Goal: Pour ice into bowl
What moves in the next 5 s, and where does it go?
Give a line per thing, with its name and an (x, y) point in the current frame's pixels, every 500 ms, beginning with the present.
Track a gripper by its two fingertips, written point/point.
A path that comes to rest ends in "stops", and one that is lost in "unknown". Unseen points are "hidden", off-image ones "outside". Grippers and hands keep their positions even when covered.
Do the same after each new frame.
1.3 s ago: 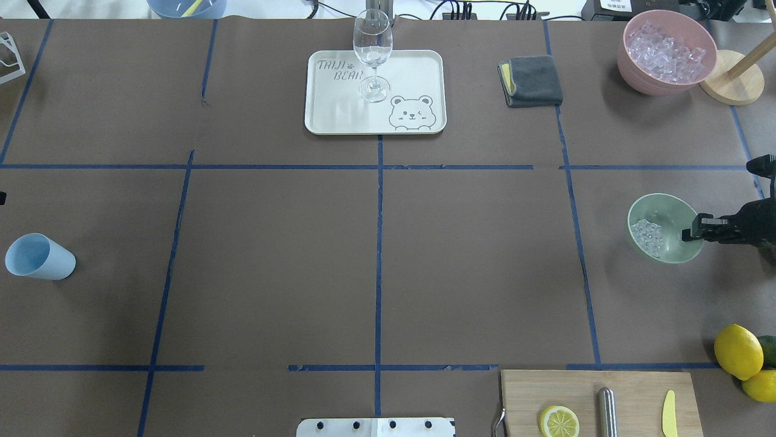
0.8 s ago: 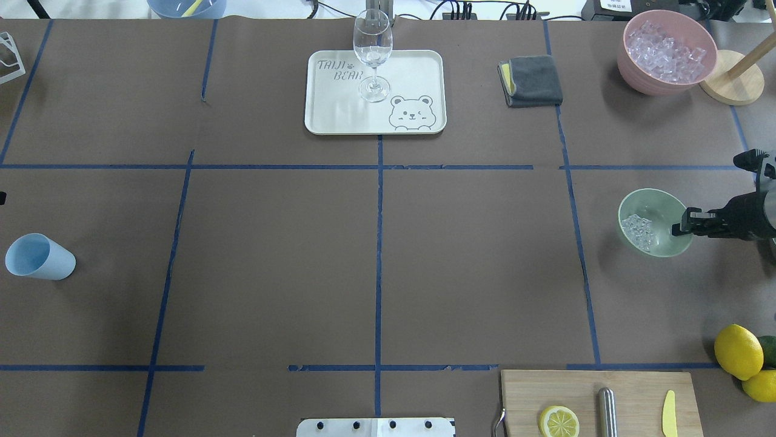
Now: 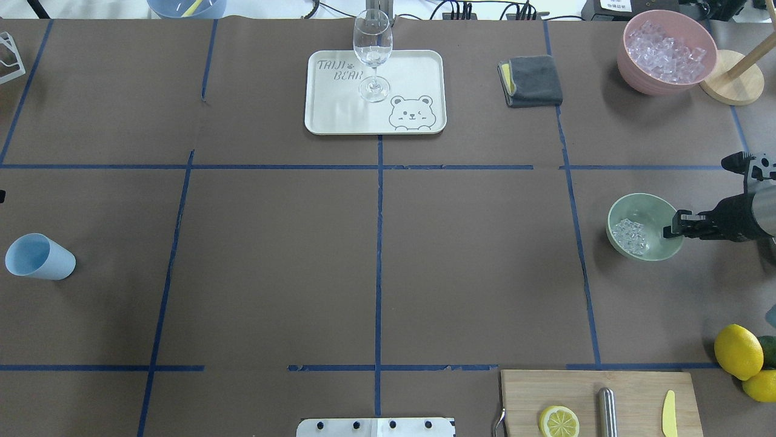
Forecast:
robot's right gripper: (662, 234)/(669, 236) (656, 232)/(685, 239) (694, 213)/(730, 224) (755, 200)/outside outside outside outside stops

